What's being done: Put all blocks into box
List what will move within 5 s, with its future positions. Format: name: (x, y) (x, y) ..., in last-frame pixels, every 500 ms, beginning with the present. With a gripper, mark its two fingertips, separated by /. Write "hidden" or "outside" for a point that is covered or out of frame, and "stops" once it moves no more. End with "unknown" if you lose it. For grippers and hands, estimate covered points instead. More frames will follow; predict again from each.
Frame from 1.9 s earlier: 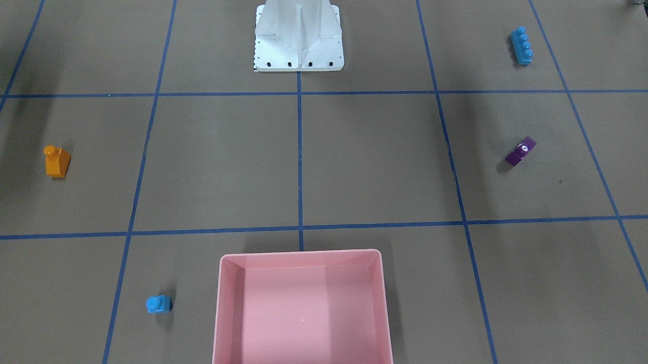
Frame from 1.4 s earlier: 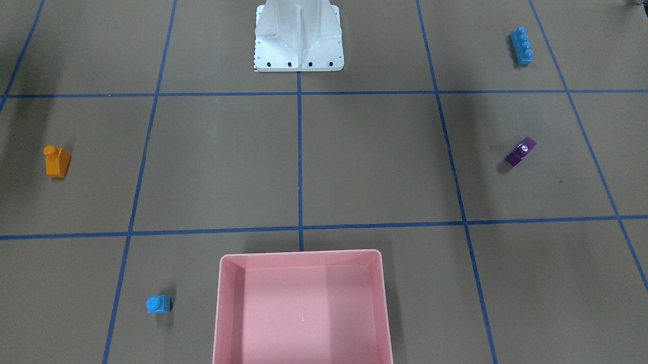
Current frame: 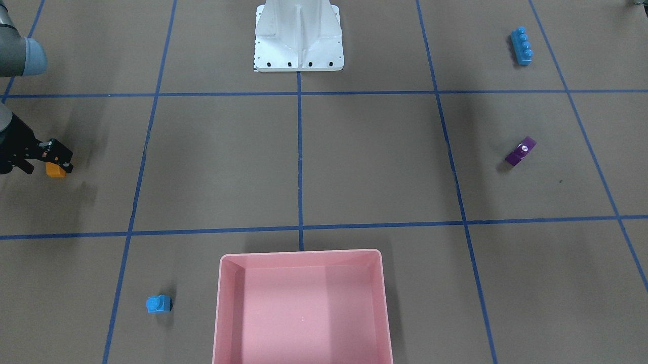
orange block: (57, 162) (57, 162) (78, 179) (101, 198) (124, 217) (191, 271) (230, 292) (255, 304) (256, 300) stops
robot's left gripper: outside outside outside outside outside outside outside/(647, 176) outside/(618, 175) (591, 176)/(555, 156) (554, 160)/(522, 140) (539, 156)/(510, 137)
robot's right gripper: (70, 170)/(34, 171) (71, 166)/(41, 167) (74, 165)/(58, 166) (82, 170)/(69, 172) (132, 214)/(118, 216) (207, 269)/(190, 269) (250, 313)/(232, 312) (270, 310)/(252, 309) (289, 305)/(241, 302) (259, 299)/(208, 298) (241, 298)/(189, 298)

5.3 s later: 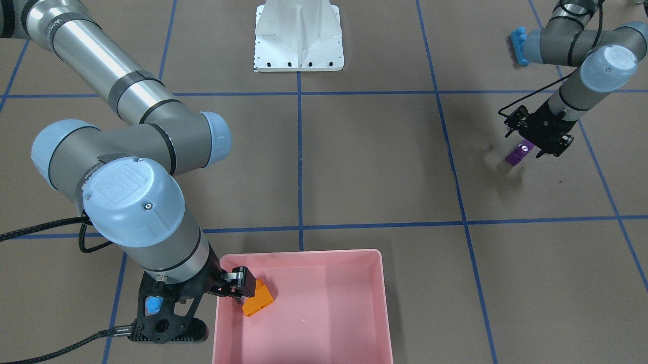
purple block: (520, 152) (518, 151) (513, 155) (476, 201) (438, 248) (408, 295) (378, 318) (352, 323) stops
small blue block: (158, 304) (158, 304) (158, 304) (158, 304) (158, 304) (158, 304) (158, 304) (158, 304) (159, 307) (173, 326) (186, 345)
robot's left gripper: (536, 156)/(507, 137) (524, 154)/(510, 144) (523, 155)/(512, 148) (516, 181)/(502, 176) (456, 234)/(441, 233) (411, 295)/(394, 299) (383, 299)/(353, 310) (377, 289)/(331, 303) (374, 287)/(327, 301) (372, 286)/(325, 298) (384, 276)/(337, 279)
robot's right gripper: (239, 298)/(187, 298) (232, 295)/(182, 295) (221, 296)/(171, 296) (173, 294)/(125, 297) (151, 293)/(104, 298) (147, 299)/(102, 303) (157, 304)/(112, 309) (173, 304)/(129, 309) (174, 302)/(141, 306) (166, 306)/(150, 308) (179, 348)/(162, 344)

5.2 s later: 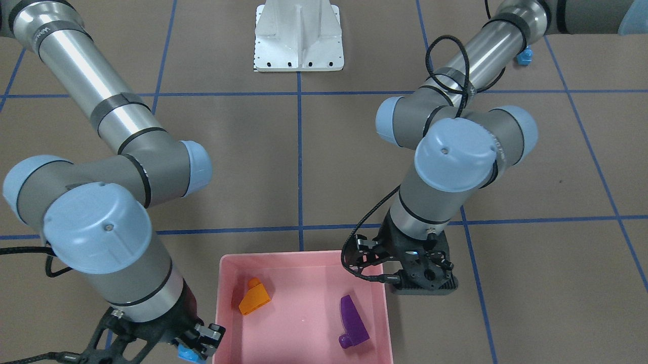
small blue block: (190, 352) (236, 325) (282, 298) (303, 286) stops
robot's left gripper: (404, 273)/(357, 272) (453, 265)/(409, 258) (485, 236)/(444, 228) (520, 177)/(483, 170) (552, 119)/(519, 116) (569, 72)/(539, 70) (558, 55)/(528, 55) (547, 55)/(518, 53) (537, 57)/(516, 55) stops
robot's right gripper: (205, 351)/(187, 346) (270, 319)/(250, 313) (254, 288)/(203, 280) (175, 243)/(124, 241) (103, 184)/(54, 186) (58, 143)/(9, 146) (48, 136)/outside (46, 130)/outside (49, 124)/(1, 126) stops

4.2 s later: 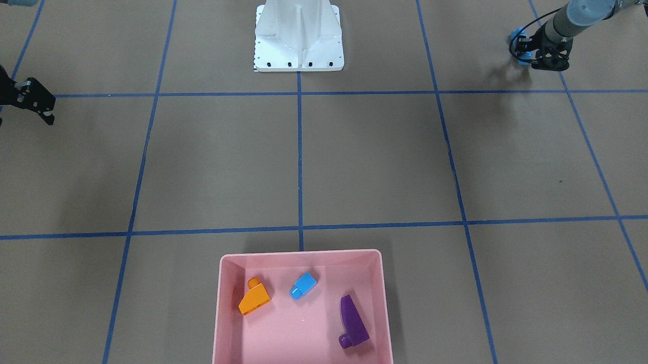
long blue block: (521, 45) (523, 45) (524, 45) (513, 48) (493, 53) (458, 88) (421, 142) (384, 233) (353, 291) (334, 295) (324, 297)
robot's left gripper: (535, 57)/(517, 56) (534, 57)/(517, 55) (531, 57)/(518, 56) (518, 51)/(508, 49) (497, 65)/(487, 62) (476, 94)/(466, 91) (428, 155)/(415, 155) (381, 265)/(364, 272) (372, 303)/(355, 312) (369, 282)/(327, 296) (440, 248)/(394, 245)
robot's right gripper: (51, 123)/(3, 125) (52, 122)/(4, 125) (53, 122)/(5, 125) (54, 122)/(6, 124) (54, 124)/(6, 126) (57, 125)/(8, 129) (59, 128)/(10, 132) (59, 129)/(11, 133) (59, 130)/(10, 134) (48, 130)/outside outside

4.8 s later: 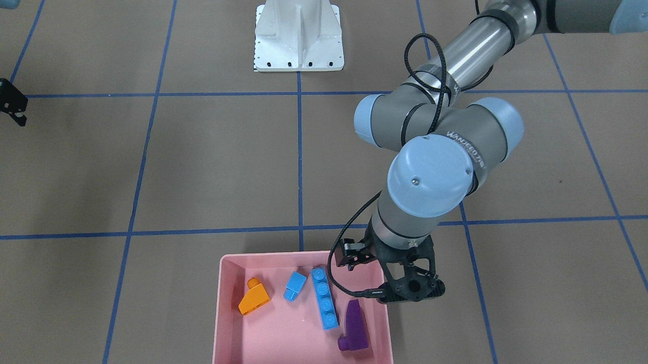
robot's left gripper: (396, 262)/(349, 268) (499, 236)/(455, 229) (583, 219)/(539, 206) (595, 214)/(550, 200) (595, 206)/(551, 192) (595, 205)/(551, 191) stops
robot's right gripper: (23, 123)/outside outside outside outside outside outside outside outside outside outside outside

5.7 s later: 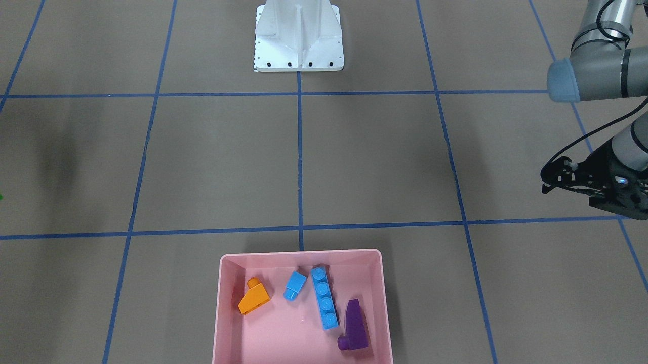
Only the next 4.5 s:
green block: hidden (83, 267) (156, 294) (235, 324) (249, 342) (257, 353) stops
robot's left gripper: (588, 203)/(545, 191) (587, 204)/(543, 192) (587, 204)/(543, 192) (587, 205)/(543, 193) (587, 204)/(544, 192) (592, 204)/(548, 191) outside/(602, 190) outside outside outside
robot's right gripper: outside (82, 257)/(62, 258) (202, 302)/(182, 301) (247, 313)/(228, 311) (258, 313)/(209, 308) (175, 281)/(119, 281) (34, 199)/outside outside outside outside

